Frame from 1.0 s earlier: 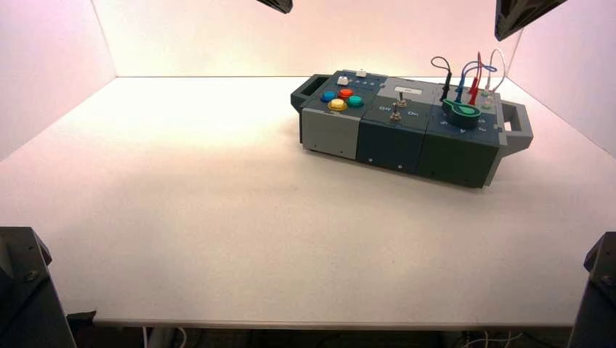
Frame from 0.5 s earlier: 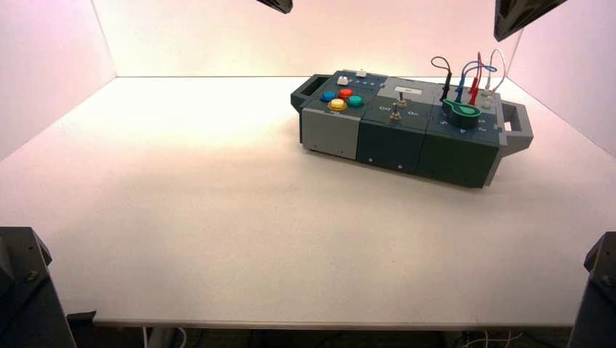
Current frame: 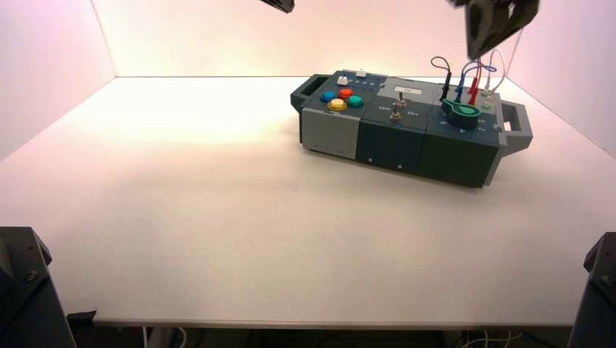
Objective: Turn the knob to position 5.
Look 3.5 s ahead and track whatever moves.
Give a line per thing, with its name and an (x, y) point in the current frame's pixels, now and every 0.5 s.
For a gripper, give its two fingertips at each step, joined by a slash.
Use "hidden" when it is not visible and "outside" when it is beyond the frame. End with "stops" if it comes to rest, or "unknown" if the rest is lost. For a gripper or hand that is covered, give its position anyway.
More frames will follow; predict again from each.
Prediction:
robot's left gripper: (281, 1)/(281, 1) outside outside outside stops
robot's right gripper: (475, 48)/(476, 48) (463, 69)/(464, 69) (462, 81)/(462, 81) (457, 95)/(457, 95) (454, 96)/(454, 96) (441, 99)/(442, 99) (443, 106)/(443, 106) (438, 95)/(438, 95)

